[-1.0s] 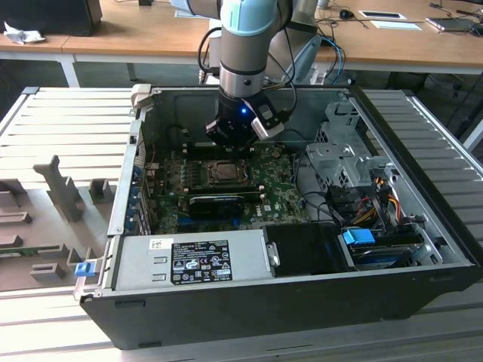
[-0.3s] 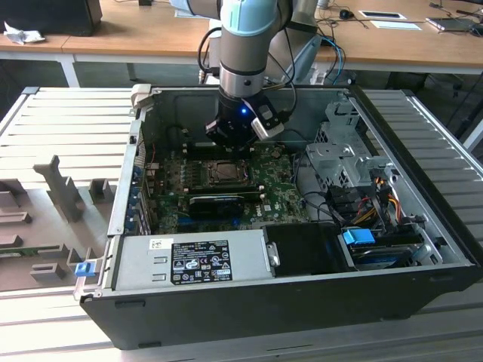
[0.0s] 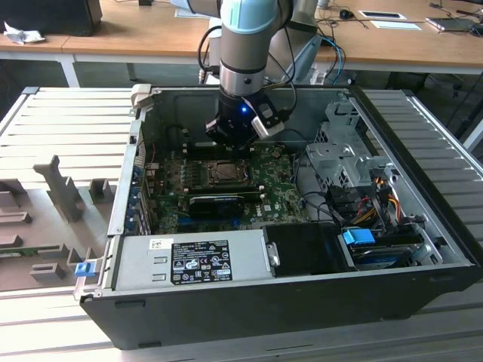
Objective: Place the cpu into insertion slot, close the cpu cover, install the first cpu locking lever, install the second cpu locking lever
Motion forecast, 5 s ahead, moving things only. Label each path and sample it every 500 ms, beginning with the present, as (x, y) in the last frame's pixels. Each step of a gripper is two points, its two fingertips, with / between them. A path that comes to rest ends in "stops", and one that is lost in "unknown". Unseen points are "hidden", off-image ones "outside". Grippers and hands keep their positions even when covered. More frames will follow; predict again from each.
gripper: (235, 163)/(235, 163) (235, 160)/(235, 160) (236, 161)/(235, 161) (236, 162)/(236, 162) (236, 163)/(236, 163) (236, 165)/(236, 165) (237, 161)/(236, 161) (237, 156)/(237, 156) (238, 165)/(238, 165) (240, 174)/(240, 174) (240, 177)/(240, 177)

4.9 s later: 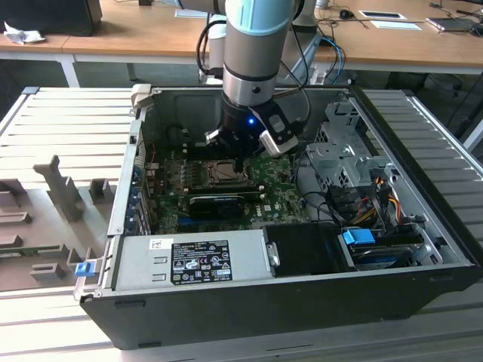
gripper: (240, 176)/(240, 176) (240, 180)/(240, 180) (236, 181)/(236, 181) (218, 189)/(218, 189) (214, 188)/(214, 188) (213, 190)/(213, 190) (212, 191)/(212, 191) (211, 191)/(211, 191) stops

